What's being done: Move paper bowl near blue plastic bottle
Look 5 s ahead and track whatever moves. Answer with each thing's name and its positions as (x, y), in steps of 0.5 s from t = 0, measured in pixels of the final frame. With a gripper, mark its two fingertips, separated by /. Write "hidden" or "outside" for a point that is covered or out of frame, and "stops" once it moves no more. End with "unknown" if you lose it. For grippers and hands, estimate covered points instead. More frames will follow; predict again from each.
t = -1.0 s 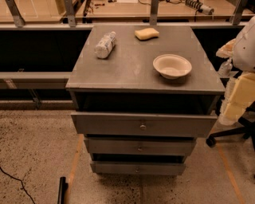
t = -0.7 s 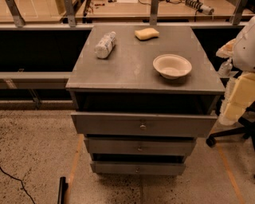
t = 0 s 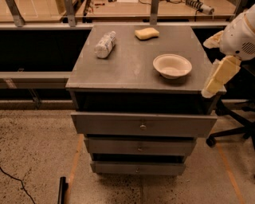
white paper bowl: (172, 67) (172, 67) (172, 67) (172, 66) (171, 65) (170, 64) (155, 61) (138, 58) (125, 56) (120, 58) (118, 59)
robot gripper: (204, 44)/(205, 95) (199, 47)/(198, 93) (190, 50)/(188, 93) (180, 54)/(178, 91) (173, 59)/(171, 86) (165, 65)/(163, 81) (154, 63)/(154, 70) (139, 59)/(139, 67) (126, 57)/(126, 64) (120, 58)/(121, 68) (116, 58)/(120, 74)

